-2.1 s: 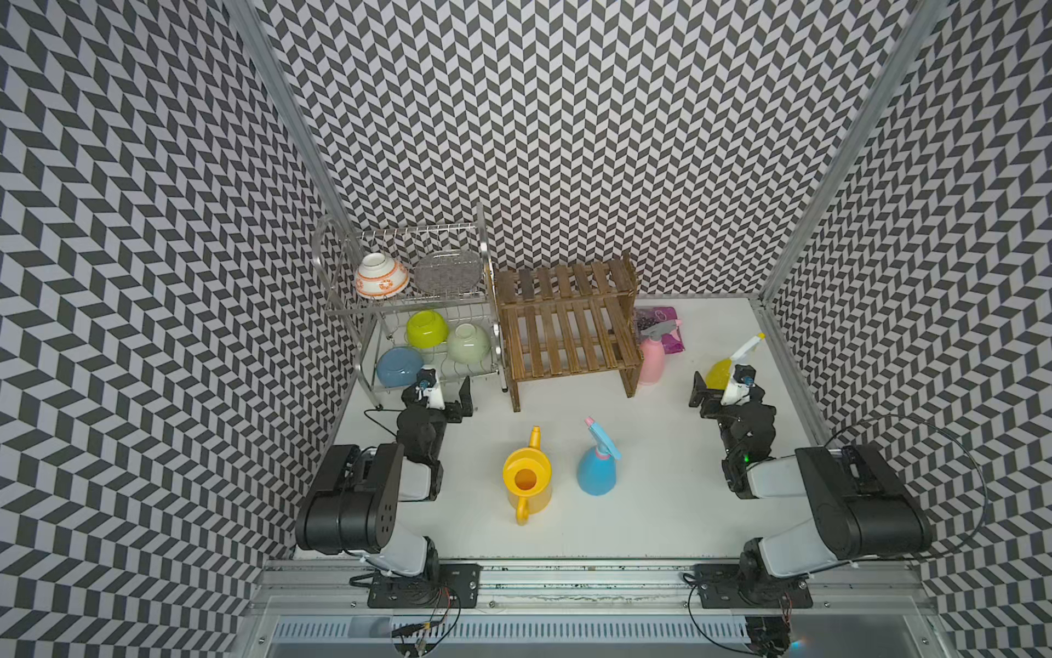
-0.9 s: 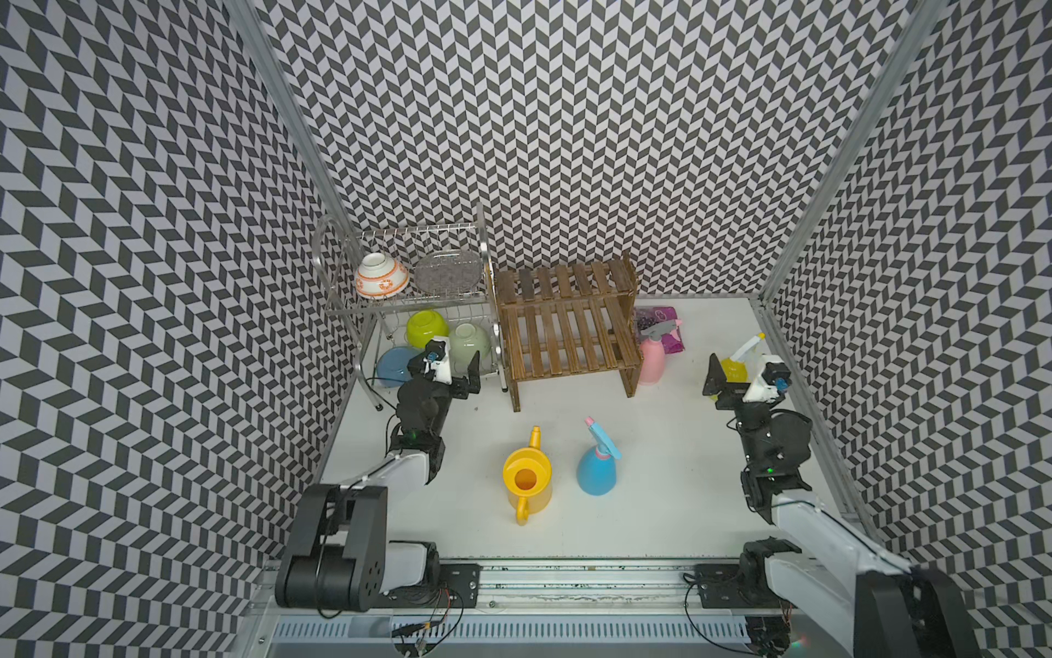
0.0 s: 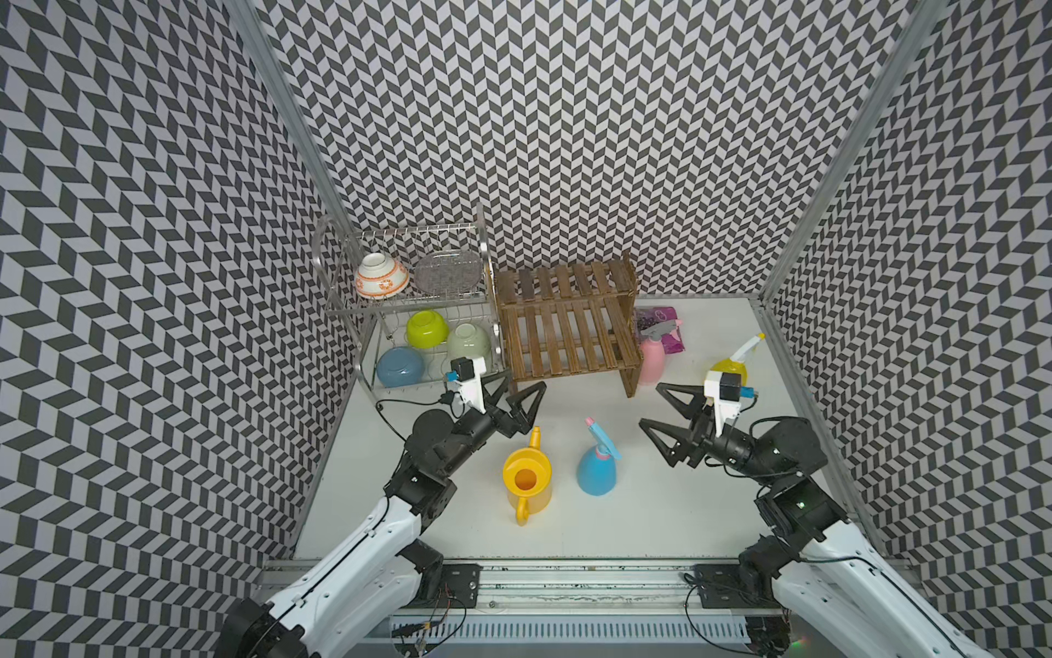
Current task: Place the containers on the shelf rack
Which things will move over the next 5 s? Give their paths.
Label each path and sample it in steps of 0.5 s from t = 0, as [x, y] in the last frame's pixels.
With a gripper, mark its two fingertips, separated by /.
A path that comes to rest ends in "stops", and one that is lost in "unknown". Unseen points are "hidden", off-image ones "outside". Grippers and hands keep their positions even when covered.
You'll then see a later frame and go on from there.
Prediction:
blue spray bottle: [598, 462] [598, 462] [598, 462] [598, 468] [605, 456] [604, 468] [600, 478] [600, 484] [607, 489] [597, 477] [567, 393]
robot's left gripper: [510, 370]/[541, 382] [509, 391]/[539, 404] [511, 392]/[540, 407] [520, 394]/[546, 413] [568, 410]/[589, 441] [594, 428]/[611, 457] [608, 448]/[618, 471] [617, 456]/[623, 473] [621, 458]/[625, 469] [600, 443]/[606, 456] [550, 363]/[560, 370]
robot's right gripper: [642, 419]/[658, 387] [608, 434]/[627, 408] [593, 437]/[606, 421] [594, 434]/[599, 428] [619, 417]/[623, 412] [610, 436]/[612, 430] [605, 444]/[608, 438] [604, 448]/[606, 442] [605, 451]/[610, 433] [652, 440]/[674, 407] [654, 413]/[683, 397]

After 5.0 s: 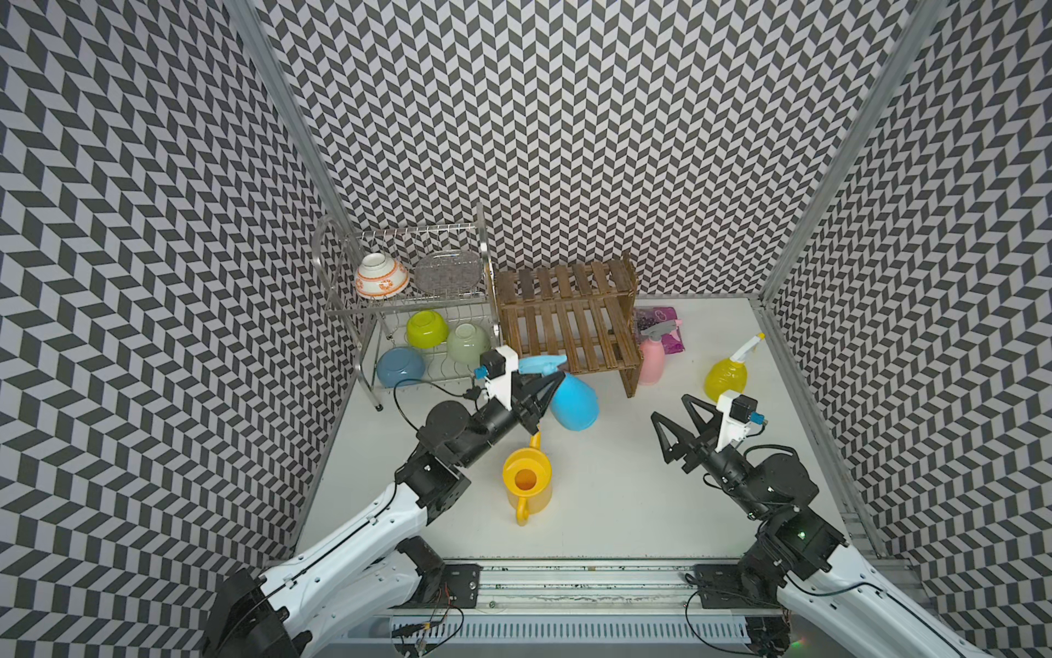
blue spray bottle: [567, 393] [554, 275] [527, 256] stops
robot's left gripper: [550, 363]/[560, 370] [531, 239]/[545, 242] [508, 223]/[522, 224] [509, 216]/[522, 217] [512, 217]/[525, 218] [513, 218]/[527, 219] [505, 219]/[535, 222] [494, 219]/[538, 223] [492, 321]/[523, 333] [490, 397]/[516, 407] [466, 408]/[495, 405]
robot's right gripper: [654, 413]/[683, 397] [656, 413]/[684, 397] [651, 414]/[679, 398] [651, 414]/[679, 398] [651, 414]/[679, 397] [651, 414]/[679, 397] [651, 414]/[679, 397] [652, 414]/[680, 397] [644, 429]/[666, 404] [599, 478]/[605, 442] [551, 542]/[569, 504]

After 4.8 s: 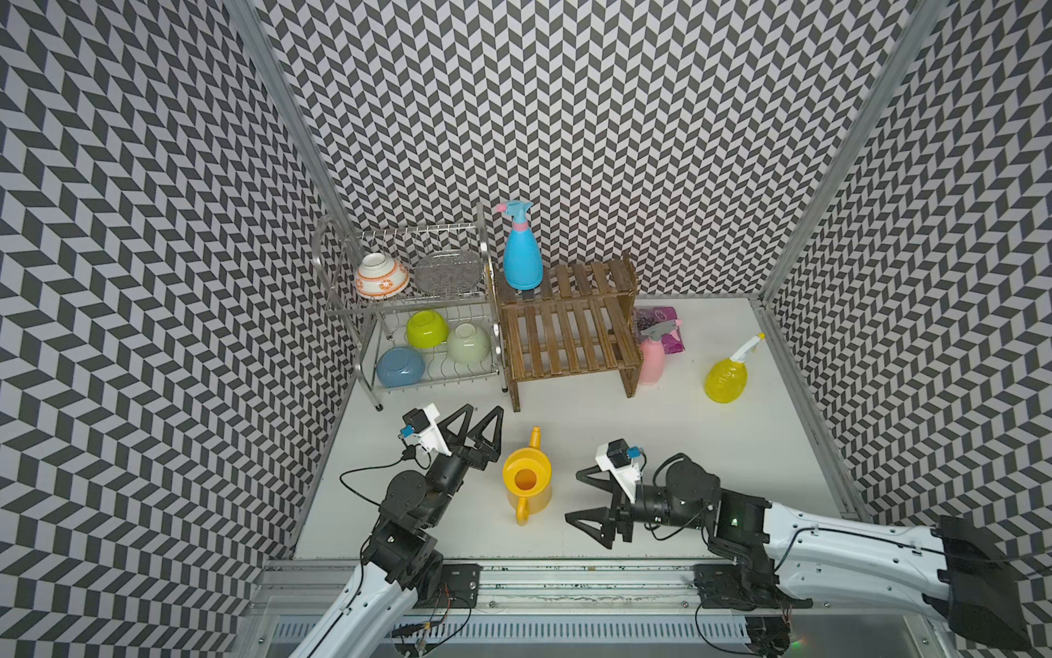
yellow watering can: [528, 479] [528, 479] [528, 479] [539, 472] [543, 466] [561, 460] [626, 408] [628, 346] [605, 269] [596, 251] [587, 255]
robot's left gripper: [472, 406]/[501, 409] [454, 414]/[481, 403] [445, 419]/[470, 404] [443, 418]/[467, 404] [443, 418]/[468, 404] [444, 418]/[469, 404] [472, 415]/[499, 418] [493, 419]/[519, 427] stops
robot's right gripper: [566, 518]/[577, 479] [523, 538]/[556, 508] [510, 517]/[555, 502] [557, 498]/[580, 492] [548, 494]/[560, 485] [572, 489]/[577, 484] [639, 443]/[644, 439] [636, 384]/[642, 382] [615, 291]/[622, 289] [605, 276]/[612, 273] [601, 271]/[610, 268]

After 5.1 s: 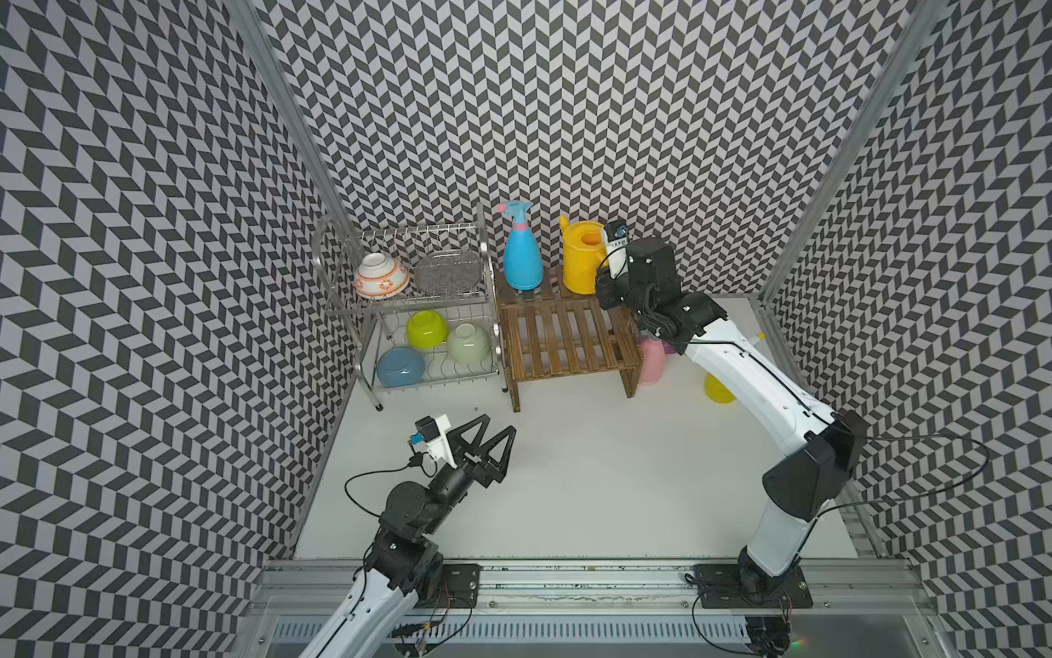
pink spray bottle: [653, 354] [653, 354] [653, 354] [653, 354] [653, 354] [653, 354] [653, 354] [653, 354] [654, 354] [666, 359] [674, 398]
robot's left gripper: [488, 416]/[513, 428] [487, 416]/[512, 428] [487, 416]/[512, 428] [505, 417]/[525, 440] [553, 432]/[572, 458] [548, 429]/[570, 454] [545, 428]/[567, 452] [544, 427]/[566, 452] [543, 427]/[566, 451] [543, 427]/[566, 452] [558, 436]/[578, 464]
robot's right gripper: [600, 269]/[610, 265] [602, 266]/[610, 264] [595, 273]/[620, 264] [669, 331]/[707, 316] [682, 345]/[704, 346] [667, 337]/[689, 341] [654, 320]/[681, 334] [653, 310]/[674, 322] [657, 320]/[670, 326] [687, 331]/[693, 334] [697, 381]/[704, 381]

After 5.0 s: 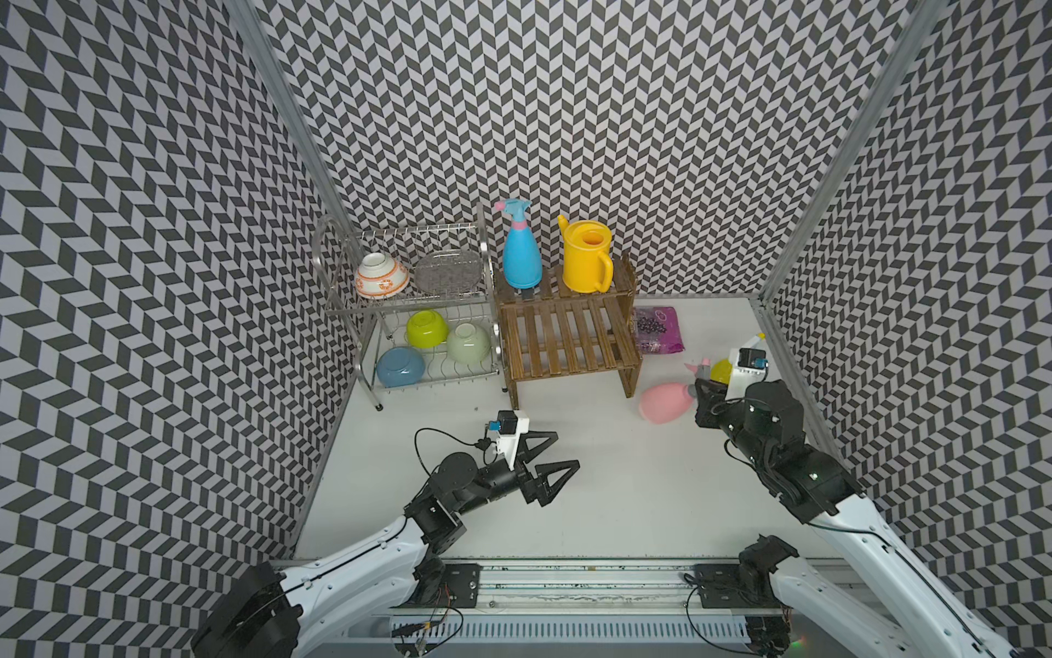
pink spray bottle: [674, 398] [610, 441] [596, 462] [582, 483] [570, 501] [570, 504] stops
robot's left gripper: [558, 436]/[578, 464] [564, 436]/[588, 473] [552, 436]/[580, 474] [566, 449]/[578, 476] [576, 460]/[582, 480] [584, 474]/[585, 483] [584, 477]/[585, 481] [573, 470]/[573, 475] stops
robot's right gripper: [697, 381]/[704, 381] [632, 420]/[636, 416] [599, 455]/[600, 449] [605, 471]/[605, 464] [602, 480]/[601, 473] [602, 482]/[601, 474] [602, 481]/[601, 470] [612, 494]/[608, 450] [601, 507]/[594, 462] [587, 504]/[583, 468] [581, 490]/[580, 473]

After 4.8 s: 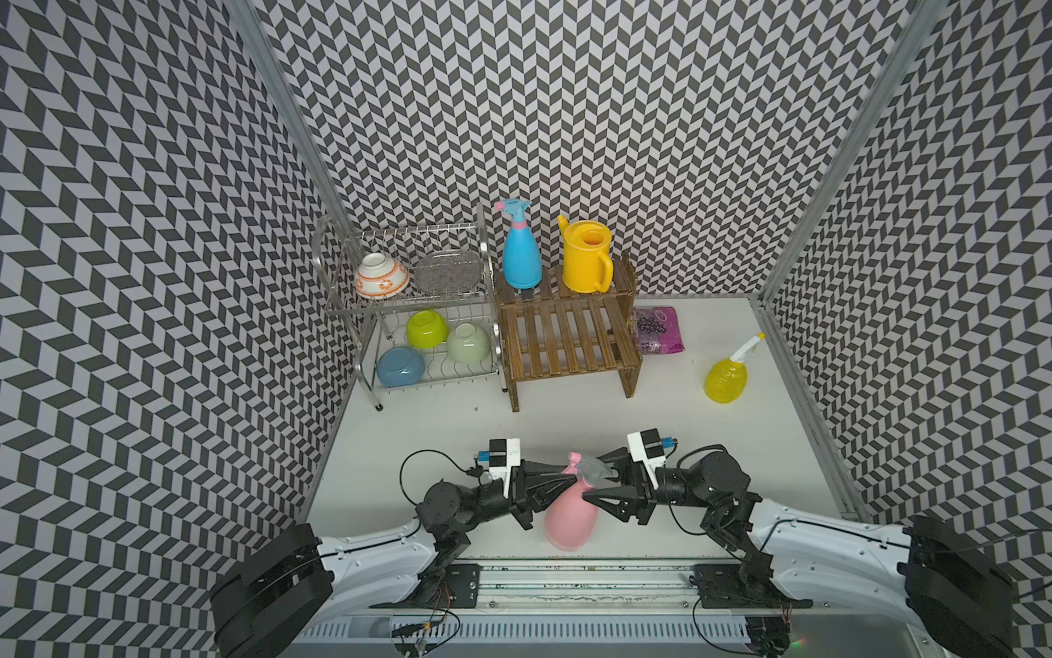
pink spray bottle: [574, 510] [577, 510] [603, 467] [582, 401] [554, 366] [531, 337] stops
robot's left gripper: [574, 471]/[575, 476] [571, 461]/[576, 483] [506, 415]/[528, 441] [492, 416]/[514, 426] [490, 419]/[511, 428] [488, 419]/[509, 428] [488, 419]/[509, 428] [487, 419]/[508, 428] [487, 419]/[508, 428] [486, 419]/[507, 428] [522, 433]/[544, 445]
robot's right gripper: [583, 496]/[580, 469] [584, 487]/[584, 471] [614, 449]/[618, 435] [588, 377]/[595, 368] [535, 313]/[546, 304] [518, 313]/[527, 304] [517, 312]/[527, 303] [515, 314]/[527, 302] [512, 322]/[536, 300] [540, 342]/[573, 310] [646, 383]/[683, 363]

